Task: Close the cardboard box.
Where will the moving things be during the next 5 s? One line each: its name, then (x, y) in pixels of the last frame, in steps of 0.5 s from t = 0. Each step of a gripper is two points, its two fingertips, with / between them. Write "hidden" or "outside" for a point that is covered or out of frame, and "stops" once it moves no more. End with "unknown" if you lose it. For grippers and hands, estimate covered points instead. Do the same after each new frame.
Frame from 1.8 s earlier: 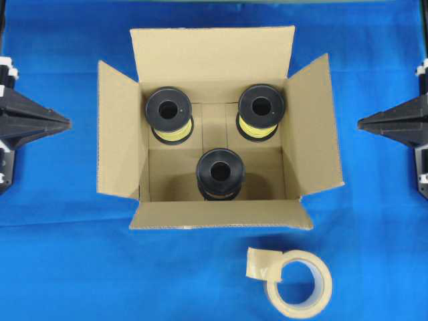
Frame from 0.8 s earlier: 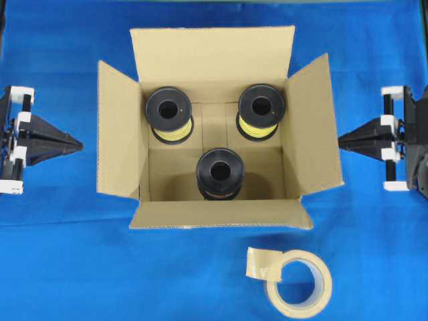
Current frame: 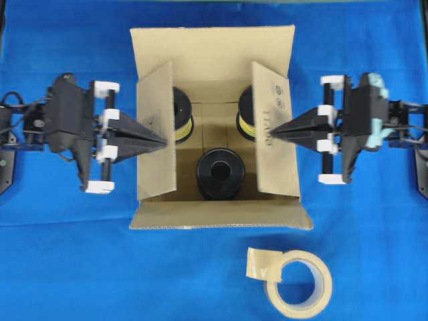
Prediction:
cardboard box: (219, 128) (219, 128) (219, 128) (219, 126) (219, 124) (219, 123) (219, 123) (219, 123) (219, 123) (217, 117) (217, 114)
robot's left gripper: (163, 143)/(163, 146) (180, 152)/(180, 155) (194, 149)/(194, 152) (242, 96)/(242, 100) (244, 79)/(245, 82) stops
robot's right gripper: (274, 135)/(275, 130) (256, 142)/(256, 137) (255, 142)/(256, 137) (254, 147)/(255, 142) (253, 149)/(254, 144) (253, 151)/(254, 146) (254, 161)/(254, 156) (294, 232)/(292, 225) (293, 268)/(290, 262) (284, 231)/(282, 225) (275, 171)/(274, 166)

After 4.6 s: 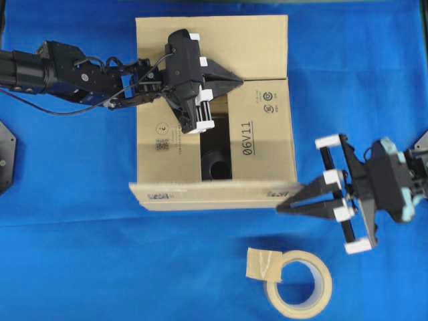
cardboard box: (217, 114) (217, 114) (217, 114) (216, 114) (216, 114) (216, 114) (216, 115) (216, 117) (216, 124) (217, 134) (218, 144)
robot's left gripper: (243, 80)/(243, 82) (243, 80)/(243, 83) (243, 81)/(243, 83) (241, 64)/(241, 67) outside/(228, 3) outside (217, 1)/(218, 4) (215, 18)/(216, 21) (209, 50)/(209, 53) (195, 80)/(196, 83) (196, 122)/(197, 125)
robot's right gripper: (282, 213)/(280, 207) (274, 170)/(274, 165) (273, 170)/(273, 165) (272, 170)/(272, 165) stops

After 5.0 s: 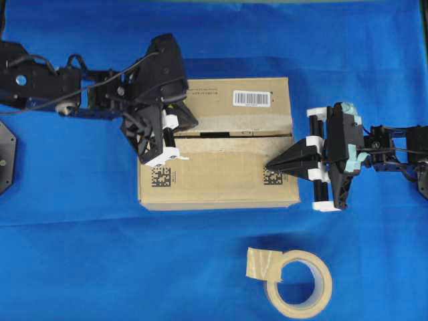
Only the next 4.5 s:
robot's left gripper: (196, 123)/(197, 126) (194, 131)/(194, 133) (195, 133)/(195, 136) (195, 134)/(196, 137) (193, 140)/(194, 143) (185, 139)/(186, 142) (167, 137)/(167, 140) (161, 138)/(161, 141) stops
robot's right gripper: (270, 168)/(270, 163) (269, 167)/(269, 162) (266, 139)/(267, 133) (269, 139)/(270, 134) (271, 139)/(272, 134) (271, 138)/(272, 133) stops

